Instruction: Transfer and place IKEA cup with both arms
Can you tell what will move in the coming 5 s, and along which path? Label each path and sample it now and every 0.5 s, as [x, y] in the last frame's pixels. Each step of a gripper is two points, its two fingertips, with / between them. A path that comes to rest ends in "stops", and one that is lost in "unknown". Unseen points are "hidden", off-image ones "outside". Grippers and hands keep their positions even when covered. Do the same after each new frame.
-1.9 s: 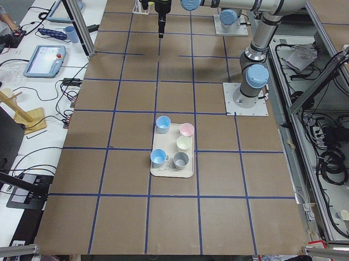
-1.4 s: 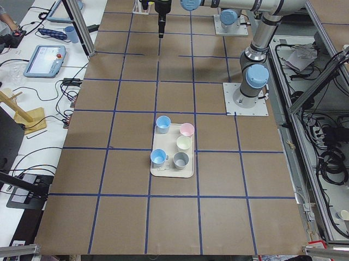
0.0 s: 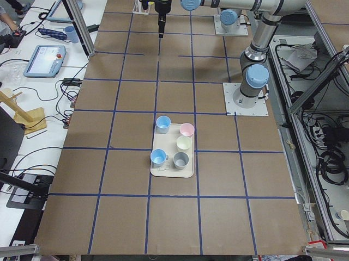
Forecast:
robot's left gripper: [161, 38]/[162, 27] [161, 38]/[162, 27] [161, 38]/[162, 28] [161, 38]/[161, 28] [161, 38]/[162, 27] [161, 38]/[162, 27] [161, 38]/[161, 26] [161, 39]/[160, 25] [161, 37]/[158, 21] [162, 30]/[159, 12] [163, 20]/[160, 2]

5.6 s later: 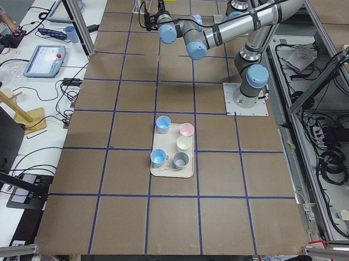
yellow plastic cup: [168, 0] [168, 0] [168, 0] [167, 0] hidden hidden hidden hidden hidden [160, 16] [157, 25]
robot's left gripper: [162, 17]/outside [165, 13]/outside [167, 10]/outside [166, 4]/outside outside outside outside outside outside [164, 0]/outside [155, 22]/[155, 22]
robot's right gripper: outside outside outside outside outside/[172, 1] outside/[172, 1] outside/[172, 0] outside outside outside outside

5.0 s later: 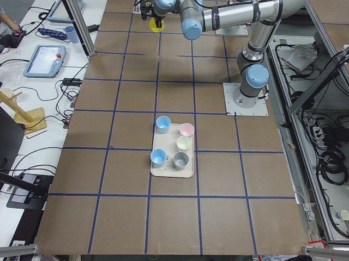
yellow plastic cup: [157, 25] [154, 53] [152, 82] [153, 115] [156, 132] [160, 139] [163, 141] stops
robot's left gripper: [155, 23]/[155, 22] [155, 47]/[155, 47] [154, 80]/[155, 80] [157, 109]/[157, 109] [159, 127]/[159, 127] [163, 133]/[163, 133] [163, 137]/[167, 130] [154, 113]/[161, 100] [158, 66]/[162, 55] [167, 45]/[168, 34] [169, 44]/[170, 33]

